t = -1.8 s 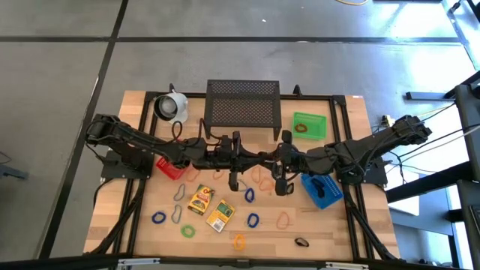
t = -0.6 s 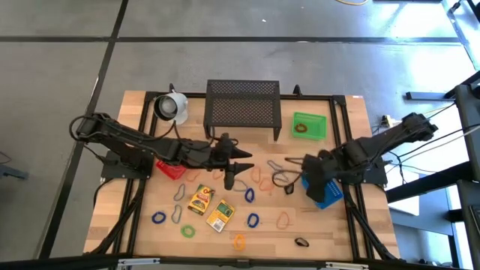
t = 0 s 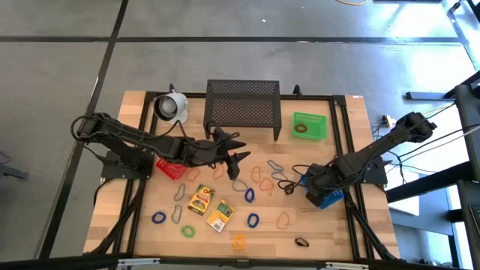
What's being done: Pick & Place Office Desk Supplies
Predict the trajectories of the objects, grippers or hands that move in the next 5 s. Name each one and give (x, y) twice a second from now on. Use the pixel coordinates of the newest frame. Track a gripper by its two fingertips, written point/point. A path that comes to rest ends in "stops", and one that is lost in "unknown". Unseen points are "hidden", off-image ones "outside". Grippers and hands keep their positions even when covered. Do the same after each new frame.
black hair tie: (289, 189) (289, 189) (289, 189) hidden hidden hidden hidden hidden (277, 170) hidden hidden
robot's left gripper: (246, 145)/(250, 152) (244, 144)/(248, 152) (244, 144)/(248, 152) (244, 151)/(248, 158) (243, 154)/(247, 162) (243, 155)/(246, 162) (243, 154)/(246, 161) (242, 149)/(246, 157) stops
robot's right gripper: (320, 192)/(320, 192) (318, 194)/(321, 190) (306, 185)/(311, 176) (294, 190)/(292, 180) (291, 194)/(287, 185) (290, 192)/(288, 188) (284, 185)/(284, 184) (266, 163)/(266, 161) (282, 176)/(282, 175) (321, 183)/(321, 183) (316, 186)/(316, 185)

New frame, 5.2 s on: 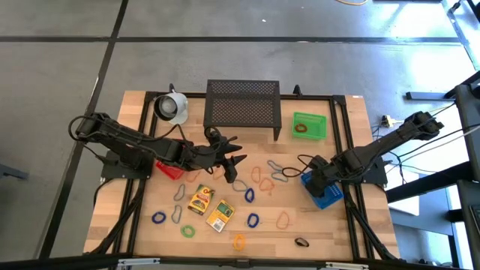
blue hair tie: (250, 195) (250, 195) (250, 195) (250, 195) (250, 195) (250, 195) (256, 186) (261, 176) (267, 167) (267, 163) (268, 161)
robot's left gripper: (242, 148)/(246, 155) (242, 148)/(246, 155) (239, 155)/(242, 162) (231, 171)/(233, 179) (248, 189)/(247, 197) (249, 198)/(246, 205) (243, 195)/(242, 196) (262, 185)/(262, 186) (268, 170)/(268, 171) (269, 165)/(269, 167) (270, 162)/(269, 163)
robot's right gripper: (315, 185)/(316, 184) (313, 186)/(317, 182) (308, 186)/(316, 180) (301, 176)/(307, 169) (292, 168)/(298, 162) (289, 170)/(294, 163) (289, 171)/(294, 163) (287, 167)/(291, 158) (276, 172)/(275, 157) (265, 170)/(263, 157) (262, 164)/(262, 162)

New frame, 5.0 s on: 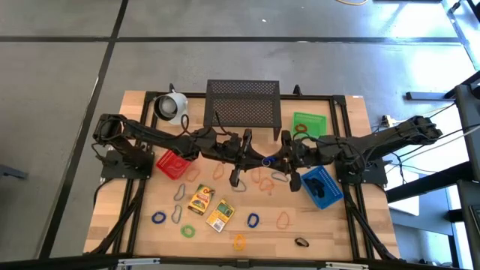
blue hair tie: (268, 161) (271, 158) (277, 153) (293, 140) (307, 129) hidden hidden hidden hidden hidden hidden
robot's left gripper: (270, 162)/(269, 163) (270, 159)/(269, 163) (271, 154)/(269, 166) (270, 147)/(269, 159) stops
robot's right gripper: (262, 164)/(262, 162) (262, 161)/(262, 160) (269, 156)/(269, 154) (291, 144)/(291, 143) (311, 128)/(313, 127) (311, 125)/(313, 124) (306, 127)/(308, 127) (306, 127)/(309, 127) (304, 125)/(313, 123) (300, 123)/(306, 121) (281, 154)/(284, 151)

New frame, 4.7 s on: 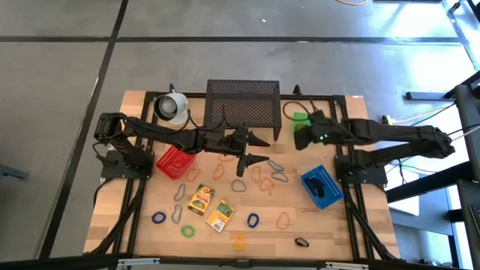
gray rubber band: (280, 177) (280, 177) (280, 177) (280, 177) (279, 175) (279, 173) (276, 169) (269, 162) (276, 172) (281, 178) hidden
robot's left gripper: (270, 146)/(269, 158) (270, 148)/(269, 159) (270, 150)/(269, 161) (269, 155)/(268, 167) (269, 154)/(269, 165) (269, 154)/(269, 165) (271, 151)/(269, 163) (254, 136)/(254, 152) (243, 138)/(245, 153) (241, 145)/(244, 159) (234, 143)/(239, 154)
robot's right gripper: (294, 133)/(298, 131) (281, 170)/(283, 166) (280, 179)/(284, 175) (282, 182)/(286, 173) (284, 181)/(287, 172) (285, 178)/(285, 178) (282, 177)/(282, 177) (266, 155)/(266, 155) (267, 156)/(266, 156) (302, 197)/(302, 197) (323, 183)/(323, 183)

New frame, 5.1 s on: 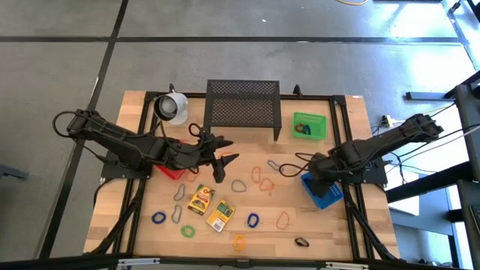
gray rubber band: (176, 214) (176, 214) (176, 214) (176, 214) (176, 214) hidden hidden hidden hidden (236, 157) (247, 153)
robot's left gripper: (233, 143)/(239, 154) (233, 147)/(238, 158) (233, 149)/(237, 160) (220, 162)/(225, 172) (181, 191)/(189, 198) (171, 206)/(181, 210) (172, 208)/(181, 211) (176, 210)/(177, 210) (191, 195)/(191, 195) (231, 166)/(231, 166) (247, 145)/(247, 145)
robot's right gripper: (324, 183)/(324, 183) (323, 184)/(324, 183) (320, 186)/(326, 179) (319, 186)/(327, 178) (316, 181)/(323, 174) (314, 179)/(321, 172) (314, 179)/(321, 172) (313, 178)/(320, 170) (306, 176)/(312, 168) (282, 163)/(286, 155) (259, 163)/(262, 148)

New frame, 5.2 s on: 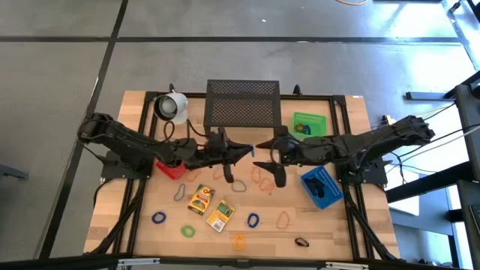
gray rubber band: (252, 151) (255, 149) (257, 148) (259, 148) (276, 151) hidden hidden hidden hidden hidden hidden
robot's left gripper: (253, 147)/(253, 148) (256, 147)/(257, 147) (257, 144)/(257, 144) (256, 141)/(257, 143) (246, 140)/(251, 149) (242, 145)/(246, 152) (236, 152)/(241, 158) (220, 170)/(223, 177) (215, 169)/(218, 179) (213, 167)/(219, 176) (214, 168)/(216, 171)
robot's right gripper: (253, 163)/(256, 147) (251, 156)/(254, 141) (251, 150)/(252, 146) (253, 148)/(253, 148) (284, 165)/(284, 165) (321, 184)/(321, 184) (320, 191)/(320, 190) (317, 191)/(321, 185) (315, 193)/(321, 184) (310, 194)/(317, 185) (309, 193)/(316, 184)

